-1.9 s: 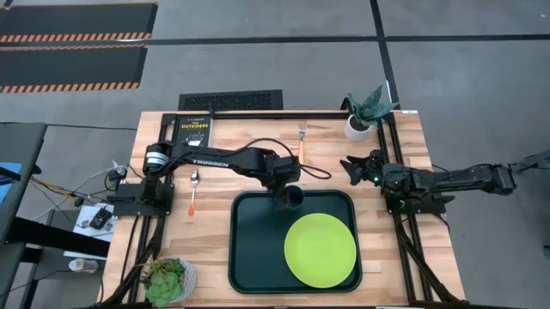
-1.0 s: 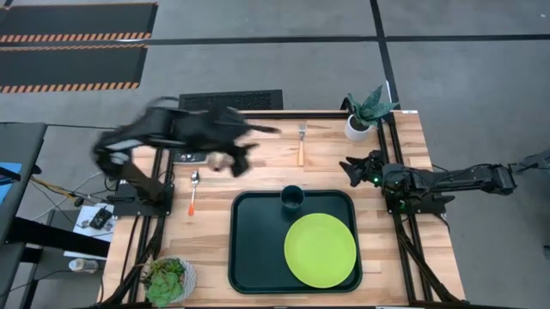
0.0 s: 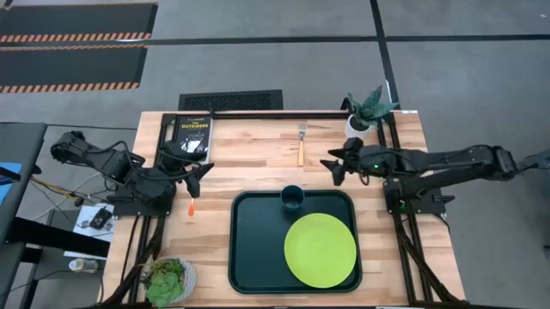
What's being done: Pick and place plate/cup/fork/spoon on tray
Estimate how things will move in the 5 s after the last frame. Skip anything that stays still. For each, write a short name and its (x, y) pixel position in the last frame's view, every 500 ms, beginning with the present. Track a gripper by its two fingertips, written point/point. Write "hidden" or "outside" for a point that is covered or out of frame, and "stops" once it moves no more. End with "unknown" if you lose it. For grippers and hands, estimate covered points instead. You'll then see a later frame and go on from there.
robot's left gripper: (207, 155)/(214, 164) (205, 152)/(212, 160) (208, 165)/(214, 173) (209, 167)/(214, 175) (209, 167)/(214, 175) (209, 167)/(214, 175) (209, 167)/(214, 175) (209, 168)/(215, 177) stops
robot's right gripper: (319, 160)/(327, 151) (300, 166)/(309, 157) (290, 177)/(299, 166) (290, 183)/(297, 172) stops

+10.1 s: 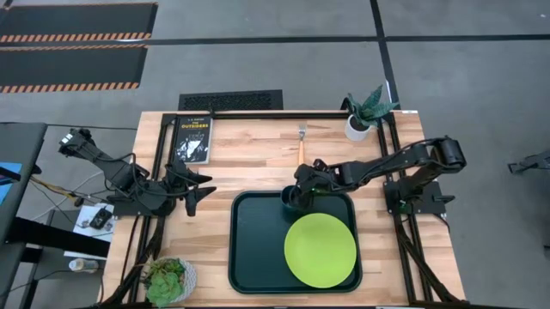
dark teal cup: (293, 198) (294, 198) (295, 198) (302, 198) (318, 199) (334, 200) (339, 202) (339, 202) stops
robot's right gripper: (291, 192)/(298, 180) (293, 187)/(297, 182) (295, 186)/(295, 186) (296, 185)/(297, 184) (327, 182)/(328, 182) (343, 191)/(343, 191) (341, 194)/(341, 193) (341, 193)/(342, 192) (339, 194)/(344, 190) (337, 192)/(345, 185) (331, 183)/(339, 176)

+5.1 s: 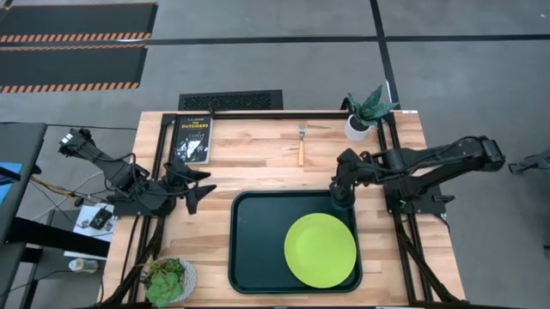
fork with wooden handle: (302, 145) (302, 145) (302, 145) (302, 145) (302, 145) (301, 146) (299, 147) (298, 149) (297, 150) (295, 149) (288, 146)
robot's right gripper: (330, 179)/(338, 172) (322, 168)/(332, 160) (311, 164)/(321, 159) (298, 156)/(309, 153) (296, 154)/(307, 151) (298, 155)/(306, 153) (300, 157)/(302, 156) (299, 159)/(301, 158) (297, 160)/(299, 160) (293, 158)/(295, 157) (290, 153)/(292, 153)

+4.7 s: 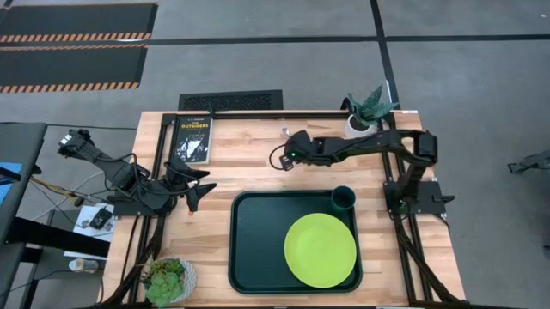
fork with wooden handle: (294, 148) (284, 144) (277, 146) (272, 147) (270, 149) (268, 150) (266, 151) (265, 152) (265, 152) stops
robot's left gripper: (210, 173)/(216, 184) (210, 172)/(216, 182) (207, 166)/(215, 174) (209, 162)/(217, 168) (215, 161)/(223, 166) (219, 156)/(227, 161) (224, 153)/(232, 157) (239, 143)/(248, 147) (248, 139)/(256, 143) stops
robot's right gripper: (292, 153)/(294, 152) (288, 158)/(290, 157) (282, 164)/(284, 163) (278, 164)/(279, 162) (277, 164)/(279, 162) (276, 167)/(278, 165) (274, 168)/(276, 166) (273, 169)/(275, 167) stops

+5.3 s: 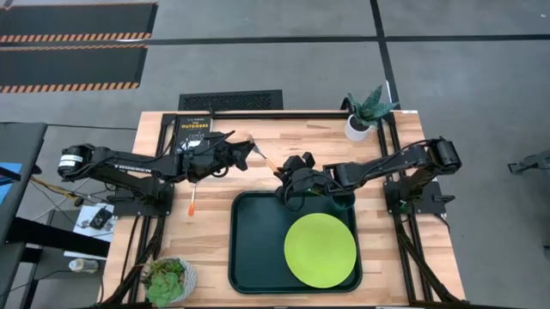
fork with wooden handle: (265, 157) (264, 166) (263, 174) (261, 192) (259, 216) (257, 237) (260, 244) (261, 248) (258, 247) stops
robot's left gripper: (250, 142)/(254, 144) (251, 141)/(252, 142) (251, 143)/(251, 143) (258, 156)/(258, 156) (254, 188)/(254, 188) (261, 207)/(261, 207) (267, 217)/(267, 217) (266, 218)/(266, 218) (263, 218)/(263, 218) stops
robot's right gripper: (274, 173)/(276, 171) (274, 175)/(275, 173) (274, 176)/(276, 174) (287, 187)/(292, 178) (325, 191)/(329, 180) (323, 197)/(328, 187) (320, 201)/(325, 192) stops

